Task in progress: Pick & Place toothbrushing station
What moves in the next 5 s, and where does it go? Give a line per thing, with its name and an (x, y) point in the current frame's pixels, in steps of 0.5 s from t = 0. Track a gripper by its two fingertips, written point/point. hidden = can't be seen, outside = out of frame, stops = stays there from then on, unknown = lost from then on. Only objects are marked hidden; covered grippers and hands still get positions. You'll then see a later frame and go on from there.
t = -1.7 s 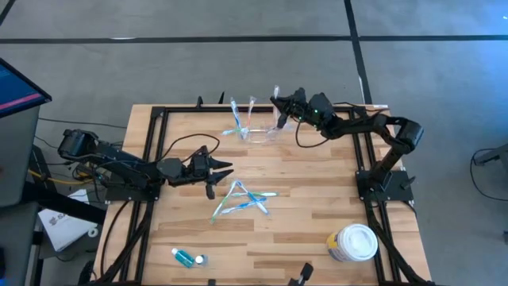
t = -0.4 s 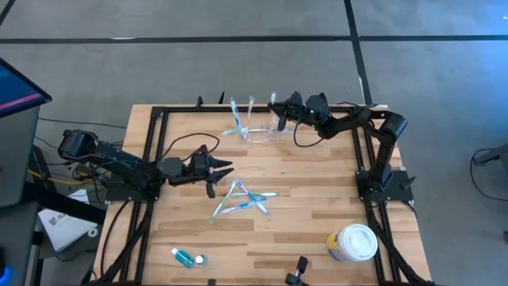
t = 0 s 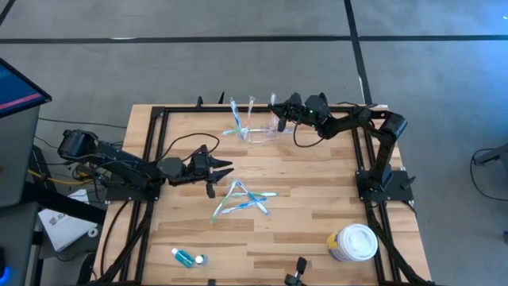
pink wrapped toothbrush: (275, 113) (274, 115) (273, 118) (272, 122) stops
robot's left gripper: (233, 164)/(234, 169) (233, 164)/(234, 169) (233, 164)/(234, 169) (233, 164)/(234, 169) (233, 164)/(234, 169) (233, 164)/(234, 169) (233, 164)/(234, 169) (233, 165)/(234, 170) (234, 180)/(233, 185) (226, 211)/(222, 216) (212, 237)/(207, 242)
robot's right gripper: (268, 106)/(268, 106) (267, 108)/(267, 107) (266, 110)/(267, 108) (265, 113)/(267, 108) (266, 111)/(268, 105) (270, 104)/(272, 99) (269, 112)/(271, 106) (264, 133)/(265, 126) (260, 155)/(259, 148) (260, 175)/(257, 168) (259, 188)/(257, 181)

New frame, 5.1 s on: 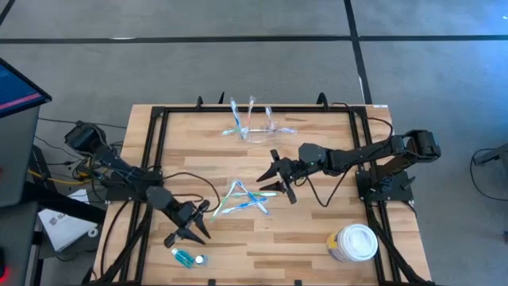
robot's left gripper: (209, 240)/(205, 245) (205, 248)/(201, 253) (206, 253)/(203, 258) (204, 256)/(198, 266) stops

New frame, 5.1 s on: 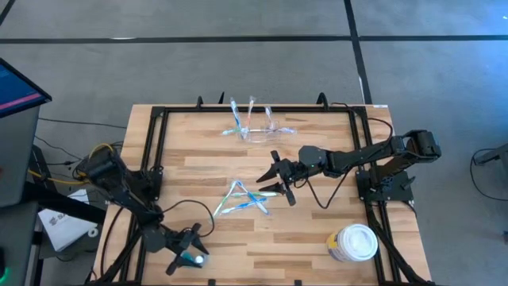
small teal mouthwash bottle: (202, 260) (202, 260) (202, 259) (203, 256) (205, 251) (214, 238) (224, 222) (238, 204) (240, 202) stops
robot's left gripper: (208, 255)/(201, 268) (211, 257)/(206, 269) (212, 254)/(208, 267) (211, 258)/(209, 263) (213, 253)/(212, 257) (222, 243)/(221, 247) (235, 224)/(234, 228) (249, 207)/(249, 210) (251, 201)/(251, 205) stops
robot's right gripper: (259, 190)/(257, 183) (259, 190)/(257, 183) (259, 190)/(257, 183) (259, 190)/(257, 183) (259, 192)/(257, 185) (259, 193)/(257, 185) (259, 193)/(257, 185) (257, 192)/(255, 185) (243, 199)/(241, 192) (242, 199)/(240, 192) (238, 201)/(236, 194)

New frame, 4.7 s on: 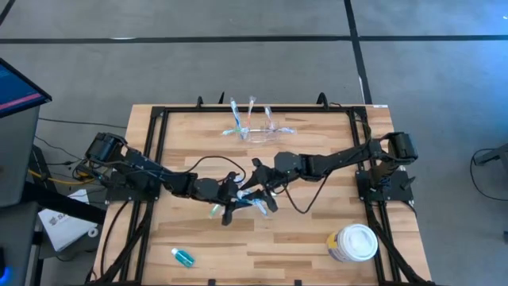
small teal mouthwash bottle: (243, 199) (243, 199) (243, 199) (243, 199) (243, 188) (244, 174) (245, 160) (249, 144) (253, 129) (256, 122) (257, 120)
robot's left gripper: (252, 199)/(252, 203) (252, 198)/(251, 202) (251, 199)/(251, 202) (251, 197)/(251, 203) (238, 187)/(238, 194) (235, 188)/(235, 193) (235, 189)/(235, 195) (235, 189)/(235, 195) (235, 186)/(235, 192) stops
robot's right gripper: (242, 198)/(240, 191) (238, 199)/(236, 192) (238, 198)/(236, 194) (238, 198)/(237, 194) (237, 193)/(236, 188) (236, 177)/(236, 173) (239, 157)/(239, 153) (244, 138)/(245, 134) (248, 123)/(250, 119) (251, 116)/(254, 112) (252, 114)/(255, 111)

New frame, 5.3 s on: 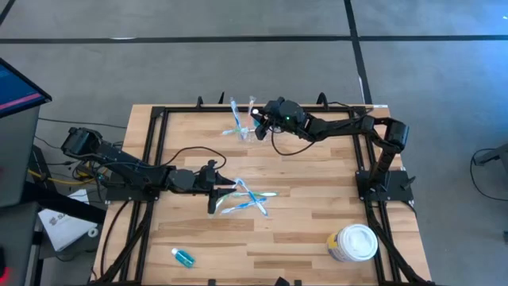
small teal mouthwash bottle: (257, 119) (256, 122) (256, 123) (255, 126) (256, 126) (256, 127) (257, 133) hidden hidden hidden (257, 134)
robot's right gripper: (252, 113)/(254, 110) (250, 115)/(253, 112) (250, 117)/(253, 114) (249, 121)/(252, 118) (250, 122)/(252, 118) (250, 122)/(253, 119) (249, 123)/(253, 119) (249, 124)/(252, 120) (247, 125)/(250, 121) (243, 136)/(246, 131) (241, 153)/(243, 147)

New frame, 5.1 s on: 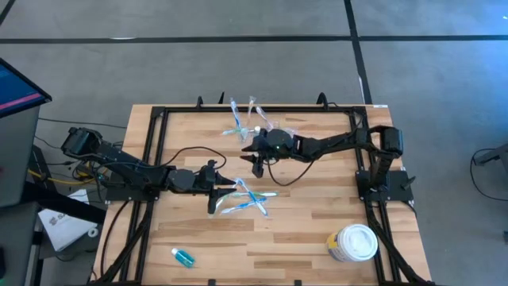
robot's right gripper: (240, 157)/(242, 151) (244, 174)/(245, 169) (248, 184)/(249, 179) (248, 187)/(249, 182) (247, 189)/(248, 184) stops

